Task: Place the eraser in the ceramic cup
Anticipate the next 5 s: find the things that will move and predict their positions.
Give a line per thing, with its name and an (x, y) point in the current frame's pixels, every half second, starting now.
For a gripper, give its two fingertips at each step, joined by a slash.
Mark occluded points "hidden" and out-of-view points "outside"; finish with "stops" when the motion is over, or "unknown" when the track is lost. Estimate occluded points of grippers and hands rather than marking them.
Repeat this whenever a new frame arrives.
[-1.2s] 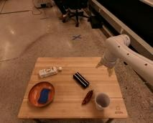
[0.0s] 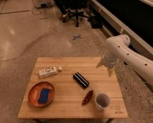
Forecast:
robot's right gripper: (108, 75)/(95, 67) (108, 75)/(95, 67) (108, 75)/(95, 67) (102, 73)/(89, 67) (93, 73)/(81, 69) (87, 75)/(75, 73) (85, 75)/(73, 75) (84, 76)/(72, 77) (83, 77)/(72, 78) (80, 78)/(73, 78) (77, 77)/(76, 77)

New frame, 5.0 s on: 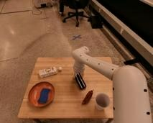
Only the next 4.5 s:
black eraser with white stripes: (80, 81) (83, 77) (88, 75) (93, 77) (99, 82) (104, 86) (105, 89) (105, 91) (105, 92) (104, 95)
robot's right gripper: (77, 77)/(76, 77) (80, 72)/(79, 72) (86, 68)/(85, 68) (91, 72)/(90, 72) (98, 76)/(97, 76) (103, 81)/(102, 81) (106, 85)/(100, 82) (111, 88)/(97, 81) (111, 88)/(97, 81) (111, 86)/(97, 79)

